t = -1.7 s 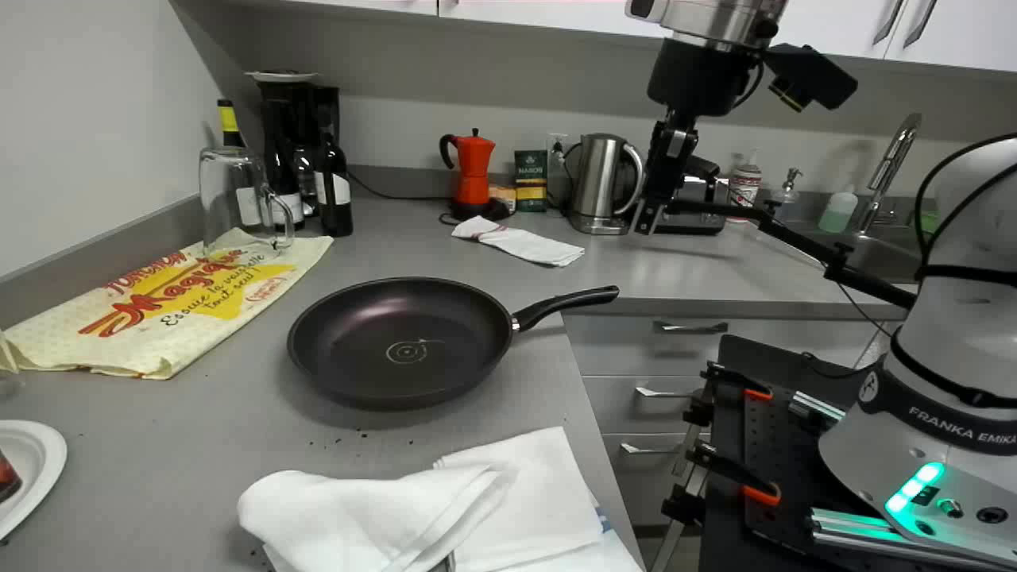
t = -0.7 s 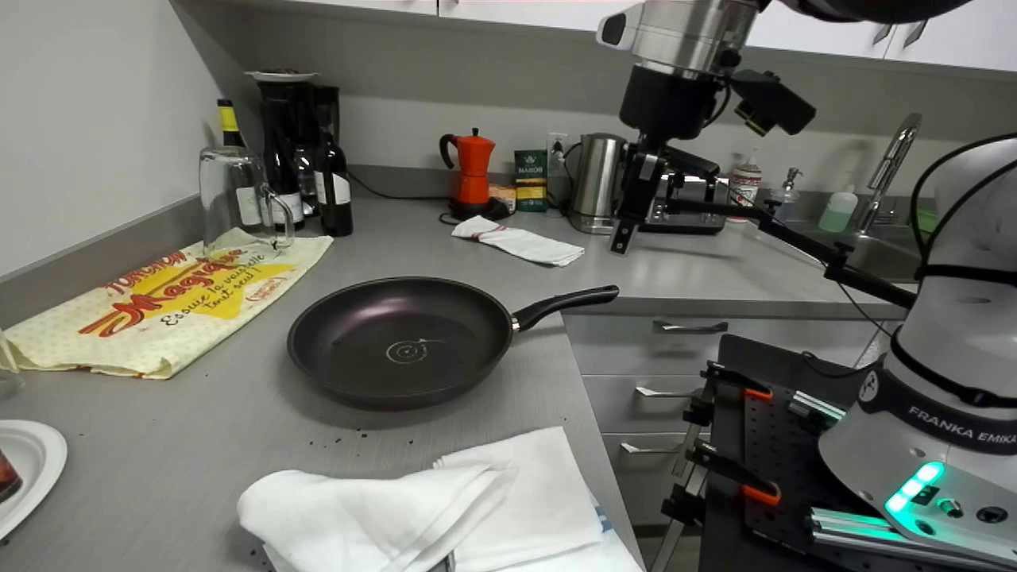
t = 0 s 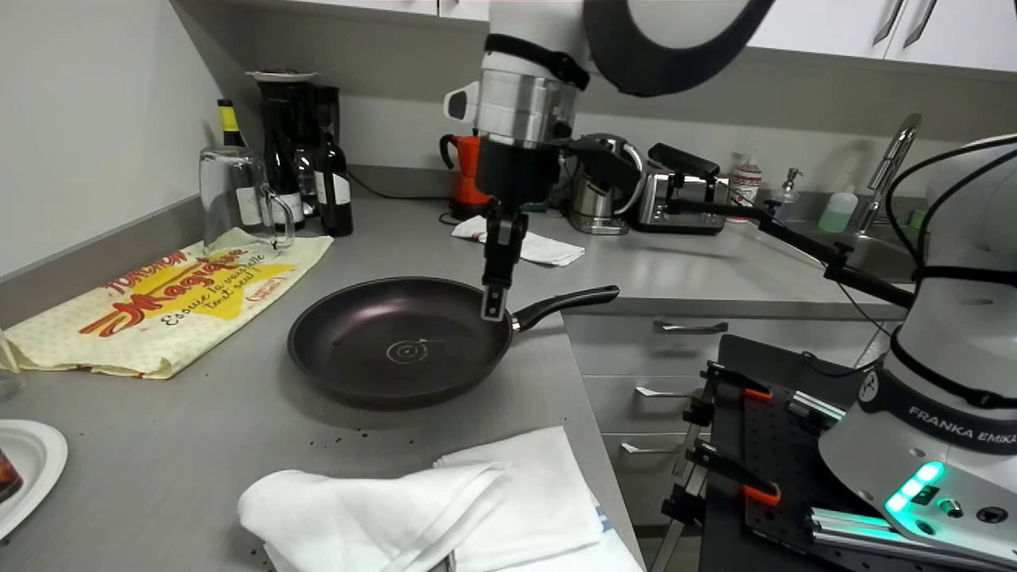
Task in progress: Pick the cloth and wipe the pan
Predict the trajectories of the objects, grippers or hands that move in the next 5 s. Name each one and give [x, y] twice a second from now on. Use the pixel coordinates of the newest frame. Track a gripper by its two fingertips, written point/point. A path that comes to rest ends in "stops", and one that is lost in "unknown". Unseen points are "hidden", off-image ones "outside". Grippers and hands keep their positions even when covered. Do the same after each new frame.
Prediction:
white cloth with blue stripes: [367, 520] [367, 520] [367, 520] [367, 520] [359, 517] [311, 477] [308, 321] [375, 297] [405, 321] [406, 347] [399, 352]
gripper: [498, 284]/[490, 319] [430, 327]/[415, 366] [394, 404]/[379, 460] [390, 464]/[375, 530] [392, 504]/[382, 549] [343, 487]/[338, 501] [329, 325]/[324, 334] [388, 303]/[384, 309] [413, 326]/[408, 328] [411, 359]/[406, 359] [401, 365]/[396, 365]

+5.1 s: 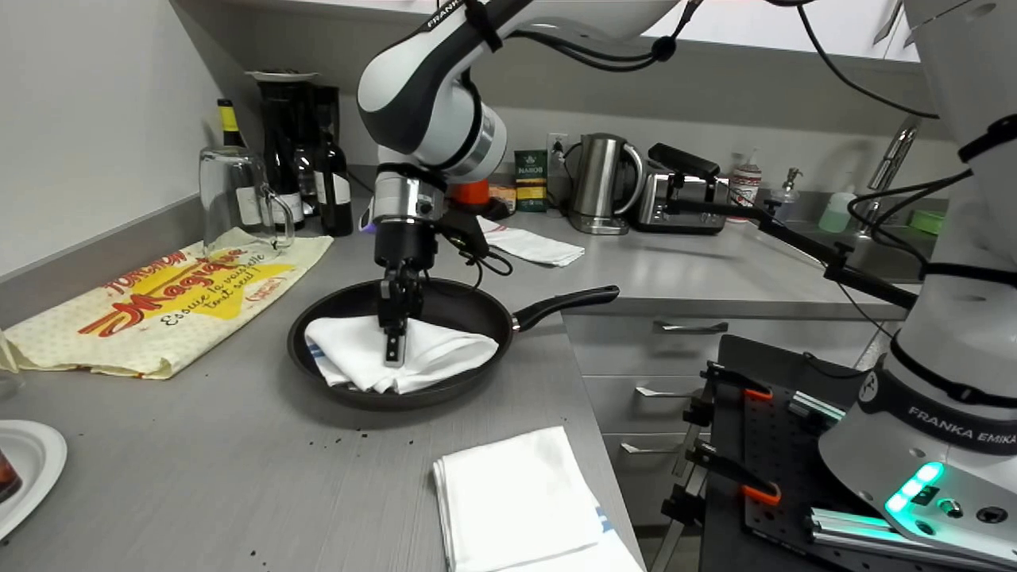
white cloth with blue stripes: [397, 351] [401, 362] [408, 363] [418, 354] [437, 308] [417, 275] [385, 249] [347, 288] [326, 383] [317, 461] [326, 504]
gripper: [400, 366]/[395, 366] [403, 385]/[398, 386] [416, 392]/[412, 394] [427, 368]/[425, 373] [451, 313]/[450, 319] [441, 283]/[440, 291] [399, 233]/[397, 242] [354, 283]/[348, 292] [350, 389]/[343, 402] [341, 466]/[333, 483] [349, 496]/[341, 513]

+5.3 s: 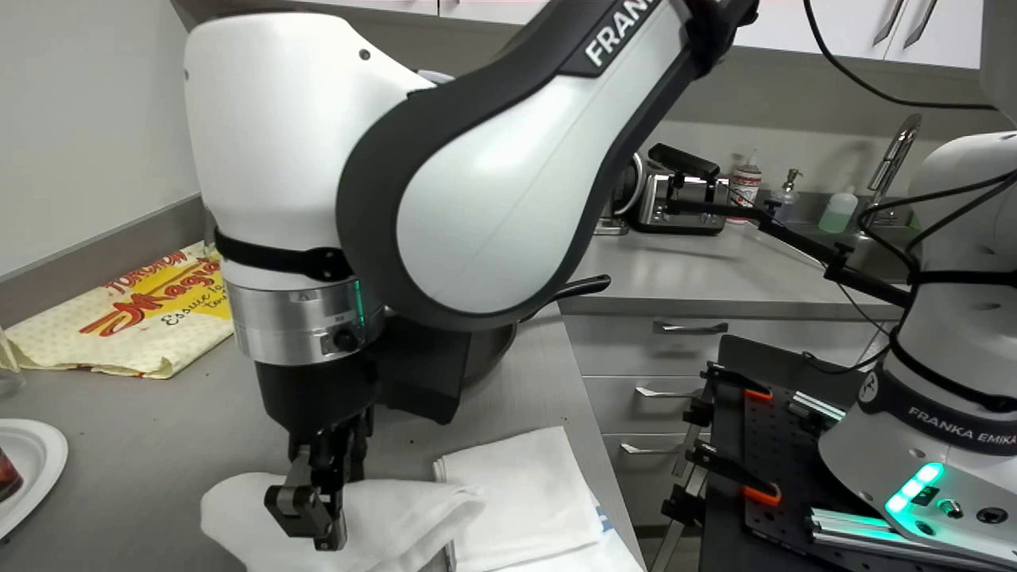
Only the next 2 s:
white cloth with blue stripes: [335, 526] [375, 505] stops
gripper: [355, 493]/[334, 540] [403, 431]/[370, 519] [479, 366]/[462, 438] [525, 299]/[520, 357] [580, 230]/[607, 281]

